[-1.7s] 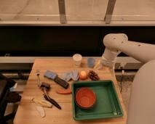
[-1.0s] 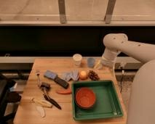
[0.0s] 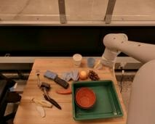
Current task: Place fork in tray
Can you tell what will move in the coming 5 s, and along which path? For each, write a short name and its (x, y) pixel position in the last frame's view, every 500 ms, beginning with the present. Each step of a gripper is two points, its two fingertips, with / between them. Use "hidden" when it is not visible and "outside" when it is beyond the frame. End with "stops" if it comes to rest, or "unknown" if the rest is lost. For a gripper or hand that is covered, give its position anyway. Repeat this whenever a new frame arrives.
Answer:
robot's right gripper: (97, 70)/(114, 76) (97, 71)/(114, 76) (86, 70)/(103, 72) (67, 71)/(84, 70) (59, 73)/(76, 71) (58, 73)/(75, 70) (45, 71)/(62, 66) (32, 69)/(49, 62) (33, 70)/(49, 63) (28, 73)/(44, 67) (27, 75)/(42, 69)

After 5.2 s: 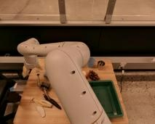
metal fork: (38, 78) (38, 78) (38, 78) (38, 78) hidden hidden hidden hidden hidden hidden (54, 71)
blue sponge: (50, 75) hidden hidden hidden hidden hidden hidden hidden hidden hidden (55, 67)
robot's right gripper: (27, 75)/(42, 69) (26, 77)/(41, 71) (28, 79)/(43, 72) (30, 80)/(45, 74) (31, 81)/(45, 73) (34, 81)/(47, 75) (38, 79)/(43, 77) (40, 78)/(41, 77) (41, 75)/(42, 75) (42, 69)/(43, 69) (54, 70)/(55, 69)

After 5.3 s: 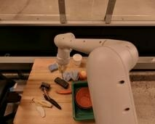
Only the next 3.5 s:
metal fork: (62, 72) (77, 77) (85, 85) (83, 84) (84, 86) (95, 90) (104, 95) (105, 95)
robot's right gripper: (63, 71)/(64, 71) (77, 76)/(78, 76) (86, 83)/(88, 83) (86, 83)/(87, 83) (84, 83)/(85, 83) (98, 89)/(99, 90) (107, 94)/(110, 95) (101, 92)/(114, 97)

